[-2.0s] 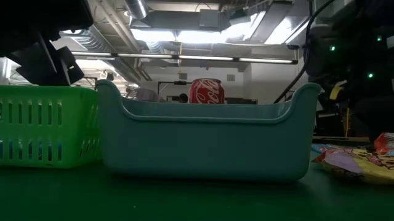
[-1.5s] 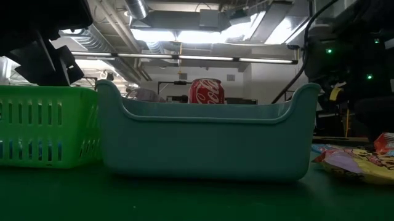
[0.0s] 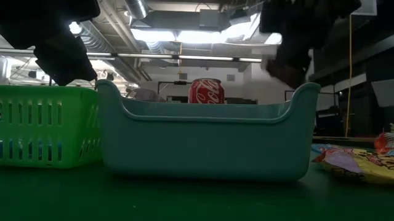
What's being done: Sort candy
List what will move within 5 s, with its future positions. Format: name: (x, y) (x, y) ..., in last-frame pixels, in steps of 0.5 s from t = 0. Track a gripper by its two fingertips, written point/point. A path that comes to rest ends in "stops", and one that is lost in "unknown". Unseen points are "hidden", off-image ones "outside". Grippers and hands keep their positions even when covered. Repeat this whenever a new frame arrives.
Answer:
brown Hershey's chocolate bar: (287, 74) (268, 20) (271, 31) (260, 38) hidden hidden hidden hidden hidden hidden hidden
robot's left gripper: (94, 77)/(84, 62) (96, 73)/(86, 56) (98, 69)/(89, 53) (98, 69)/(89, 52) (98, 69)/(89, 52) (110, 69)/(104, 55) (160, 17)/(157, 3) (177, 10)/outside (178, 13)/(177, 2) stops
robot's right gripper: (279, 63)/(277, 73) outside/(254, 6) outside/(248, 7) (248, 0)/(240, 26) outside/(238, 35) outside/(318, 13) (393, 65)/(357, 84) outside/(386, 106) outside outside outside

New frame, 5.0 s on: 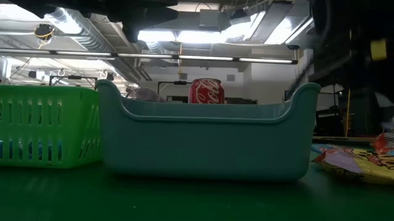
red wrapped candy: (388, 128) (298, 67) (227, 26) (198, 16) (188, 18) (179, 30) (170, 41) (165, 48) hidden hidden hidden
robot's left gripper: (178, 13)/(177, 2) (178, 13)/(177, 2) (178, 13)/outside (180, 13)/outside (182, 17)/(184, 7) (184, 10)/(184, 10) (180, 18)/(180, 18) (151, 62)/(151, 62) (143, 79)/(144, 79) stops
robot's right gripper: outside (317, 65)/(317, 65) (230, 24)/(230, 24) (203, 22)/(203, 22) (197, 16)/(197, 16) (196, 13)/(196, 13) (200, 7)/(203, 15) (254, 25)/(250, 34) (287, 45)/(281, 52) (317, 68)/(306, 73) (337, 117)/(322, 119)

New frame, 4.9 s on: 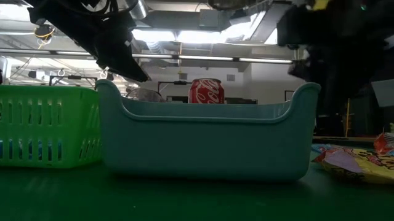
light blue and red candy packet: (330, 150) (330, 150) (332, 149) (303, 117) (273, 85) (233, 58) (196, 48) (176, 44) (166, 40) (158, 48) (148, 72)
robot's left gripper: (144, 80)/(146, 79) (144, 80)/(146, 79) (144, 80)/(146, 79) (154, 69)/(156, 65) (160, 50)/(161, 45) (162, 34)/(162, 27) (162, 33)/(163, 25) (163, 37)/(165, 31) (163, 39)/(165, 34) (163, 38)/(163, 38) (153, 67)/(153, 67)
robot's right gripper: (327, 107)/(314, 110) (340, 145)/(325, 145) (333, 149)/(332, 149) (321, 126)/(320, 126) (280, 78)/(280, 78) (233, 45)/(233, 45) (202, 36)/(202, 36) (182, 35)/(182, 35) (176, 27)/(176, 27) (171, 24)/(171, 25) (185, 31)/(190, 35)

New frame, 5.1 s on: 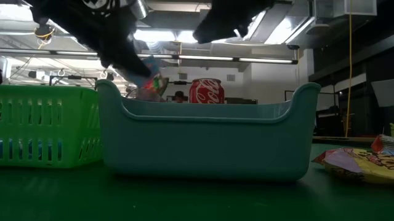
blue wrapped candy: hidden hidden hidden hidden hidden hidden hidden hidden (373, 144) (307, 50) hidden
robot's left gripper: (150, 73)/(150, 73) (146, 81)/(146, 81) (144, 82)/(147, 82) (145, 82)/(147, 82) (145, 82)/(147, 81) (145, 82)/(147, 81) (145, 82)/(147, 81) (145, 82)/(147, 81) (145, 82)/(147, 81) (163, 56)/(164, 51) (169, 18)/(165, 10)
robot's right gripper: (193, 33)/(197, 36) (238, 46)/(239, 55) (264, 49)/(261, 62) (333, 20)/(328, 45) outside outside outside outside outside outside (236, 16)/(236, 16)

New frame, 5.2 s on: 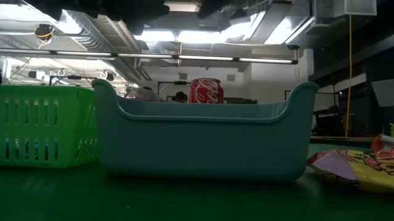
blue wrapped candy: hidden hidden hidden hidden hidden hidden hidden hidden (84, 11) (70, 35) hidden
robot's left gripper: (168, 8)/(164, 1) (169, 3)/outside outside outside outside outside outside outside (126, 10)/(126, 10) (43, 24)/(42, 23) (54, 58)/(37, 40)
robot's right gripper: (205, 12)/(205, 12) outside outside outside outside outside outside outside (238, 17)/(237, 20) (303, 58)/(297, 58) (368, 104)/(357, 104)

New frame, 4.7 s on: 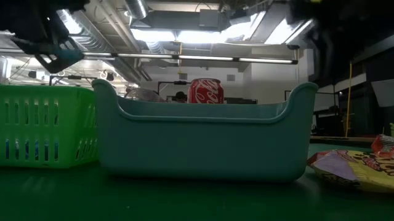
dark Hershey's chocolate bar: hidden hidden hidden hidden hidden hidden (289, 36) (257, 19) (254, 26) hidden hidden
robot's left gripper: (48, 49)/(41, 41) (74, 61)/(60, 46) (96, 59)/(87, 47) (96, 59)/(88, 47) (101, 59)/(94, 49) (105, 60)/(98, 50) (121, 55)/(119, 47) (135, 50)/(135, 44) stops
robot's right gripper: (327, 75)/(320, 75) (385, 122)/(371, 121) outside/(377, 140) outside/(385, 153) outside/(392, 155) (383, 133)/(374, 132) (306, 37)/(300, 45) outside/(250, 9) (267, 4)/(255, 29) outside/(264, 40) (363, 67)/(342, 81)

